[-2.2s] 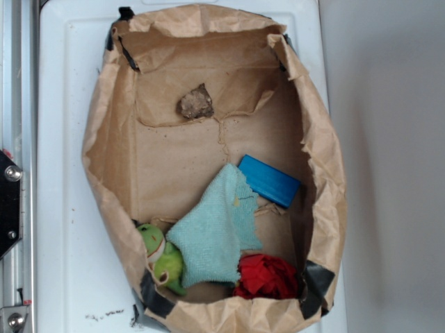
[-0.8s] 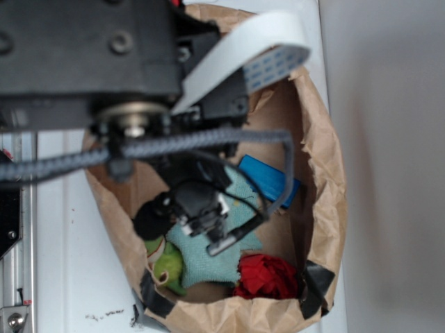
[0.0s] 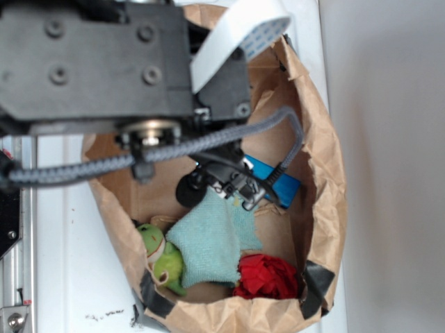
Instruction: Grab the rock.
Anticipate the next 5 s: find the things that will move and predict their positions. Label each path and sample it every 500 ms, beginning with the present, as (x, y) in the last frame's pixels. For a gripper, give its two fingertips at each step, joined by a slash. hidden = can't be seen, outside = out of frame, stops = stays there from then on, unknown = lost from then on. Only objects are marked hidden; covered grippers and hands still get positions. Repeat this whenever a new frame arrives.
robot's right gripper: (178, 104)/(235, 159) (180, 106)/(237, 160) (186, 110)/(248, 135) (183, 99)/(244, 119) (181, 84)/(241, 106) (183, 82)/(242, 105) (184, 88)/(242, 112) (183, 88)/(242, 112) (192, 89)/(247, 111) (191, 88)/(244, 110) (166, 93)/(210, 113)

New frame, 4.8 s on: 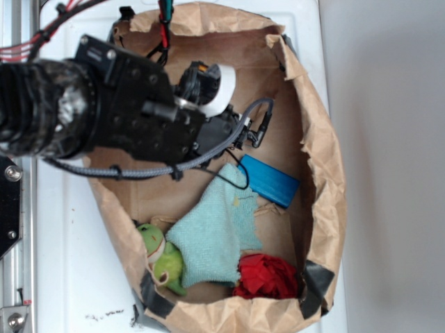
robot's right gripper: (159, 91)/(210, 115) (185, 94)/(218, 109) (173, 93)/(215, 112) (165, 88)/(218, 107) (163, 92)/(217, 107) (167, 92)/(222, 102) (203, 68)/(258, 76) (218, 69)/(258, 75) (229, 88)/(264, 109) (227, 109)/(257, 145) (181, 132)/(205, 180)

